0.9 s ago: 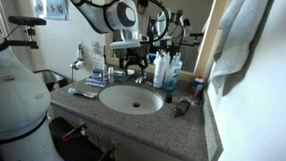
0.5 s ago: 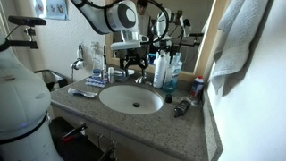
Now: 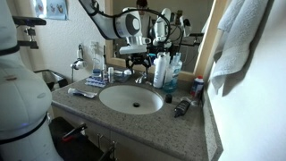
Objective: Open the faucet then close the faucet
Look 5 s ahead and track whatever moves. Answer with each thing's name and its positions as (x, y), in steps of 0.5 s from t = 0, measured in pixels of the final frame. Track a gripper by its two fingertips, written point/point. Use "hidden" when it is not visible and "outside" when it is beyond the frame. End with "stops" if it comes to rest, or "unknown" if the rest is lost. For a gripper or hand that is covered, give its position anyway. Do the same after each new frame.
gripper: (147, 73)/(133, 74) (148, 73)/(136, 74) (148, 72)/(137, 73) (145, 74)/(140, 74) (144, 74)/(140, 74) (144, 74)/(140, 74) (144, 71)/(140, 71) stops

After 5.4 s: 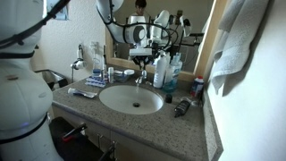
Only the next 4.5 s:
gripper: (145, 69)/(141, 69) (145, 69)/(141, 69) (145, 69)/(141, 69) (145, 69)/(141, 69) (145, 72)/(141, 72) (145, 74)/(141, 74) (144, 75)/(140, 75) (148, 75)/(137, 74) (150, 70)/(138, 69) (150, 64)/(138, 64)

